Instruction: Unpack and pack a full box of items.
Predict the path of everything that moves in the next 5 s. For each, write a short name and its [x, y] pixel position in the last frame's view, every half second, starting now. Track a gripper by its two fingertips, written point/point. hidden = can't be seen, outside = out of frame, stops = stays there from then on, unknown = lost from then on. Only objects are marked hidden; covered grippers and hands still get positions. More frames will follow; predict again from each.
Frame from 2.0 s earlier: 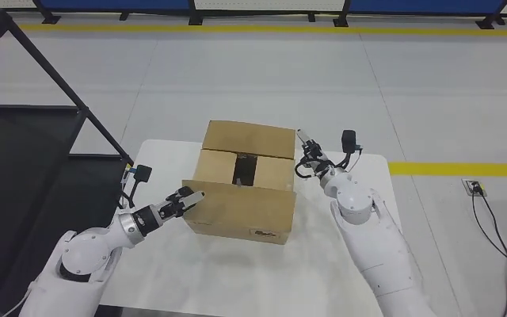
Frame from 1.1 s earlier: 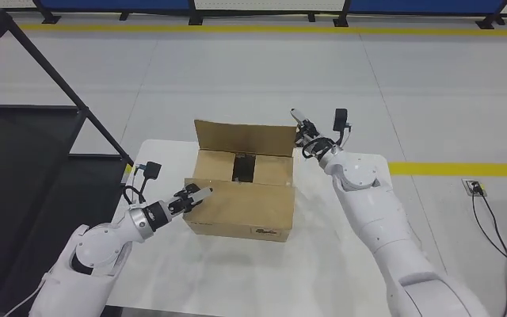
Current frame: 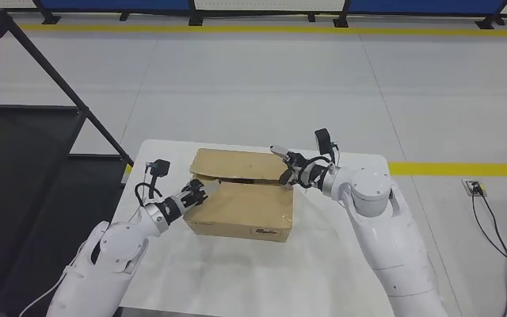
clear tape strip: [307, 201] [307, 201] [307, 201] [307, 201] [308, 201] [318, 200] [330, 196] [335, 187] [339, 176] [338, 178] [327, 172]
robot's left gripper: [200, 186]/[220, 182] [191, 178]/[209, 176] [189, 176]/[206, 166] [192, 177]/[208, 166] [193, 177]/[209, 167] [191, 178]/[207, 167] [193, 178]/[210, 167] [194, 177]/[211, 166] [193, 176]/[209, 165] [193, 177]/[208, 166] [187, 176]/[200, 165]
robot's right gripper: [271, 145]/[282, 176] [268, 154]/[278, 184] [269, 154]/[278, 183] [283, 151]/[287, 177] [305, 188]/[307, 216] [312, 174]/[308, 205] [336, 168]/[322, 193] [358, 172]/[333, 188] [355, 154]/[334, 171] [344, 154]/[327, 173] [319, 144]/[312, 164]

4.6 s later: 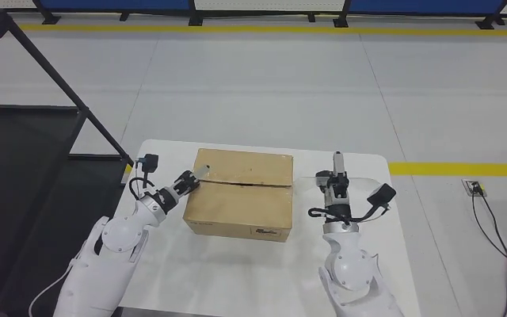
clear tape strip: [337, 179] [323, 169] [310, 159] [294, 152] [277, 156] [261, 161] [257, 169] [253, 178] [250, 183] stops
robot's left gripper: [193, 177]/[208, 166] [184, 177]/[197, 166] [174, 176]/[184, 167] [165, 177]/[172, 167] [162, 178]/[167, 167] [158, 181]/[162, 170] [158, 184]/[161, 173] stops
robot's right gripper: [339, 152]/[325, 172] [313, 140]/[308, 160] [298, 128]/[299, 150] [268, 128]/[281, 148] [245, 126]/[267, 141] [221, 129]/[249, 143] [212, 129]/[242, 143] [236, 115]/[251, 134] [254, 139]/[273, 157] [240, 178]/[263, 193] [237, 165]/[257, 187]

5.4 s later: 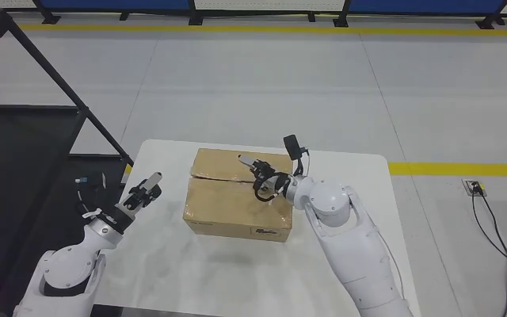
robot's left gripper: [154, 185]/[159, 174] [155, 185]/[160, 174] [147, 187]/[151, 174] [138, 189]/[139, 176] [135, 189]/[134, 176] [136, 189]/[136, 176] [143, 189]/[145, 177] [146, 189]/[149, 178] [148, 190]/[152, 178] [150, 190]/[154, 179] [152, 189]/[157, 178]
robot's right gripper: [239, 155]/[258, 180] [231, 163]/[254, 185] [213, 160]/[236, 182] [199, 155]/[223, 178] [182, 157]/[207, 181] [187, 155]/[211, 180] [203, 161]/[226, 185] [235, 159]/[252, 186] [259, 156]/[270, 185] [280, 155]/[283, 185] [293, 158]/[290, 188]

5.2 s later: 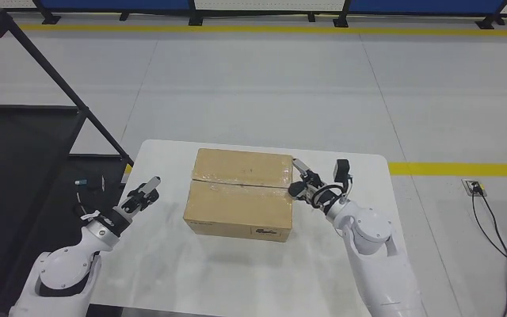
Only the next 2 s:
robot's left gripper: [152, 189]/[158, 178] [152, 189]/[159, 178] [153, 189]/[159, 178] [141, 181]/[144, 169] [141, 181]/[144, 169]
robot's right gripper: [295, 158]/[292, 188] [299, 160]/[293, 190] [317, 154]/[306, 184] [346, 148]/[329, 176] [346, 148]/[329, 176]

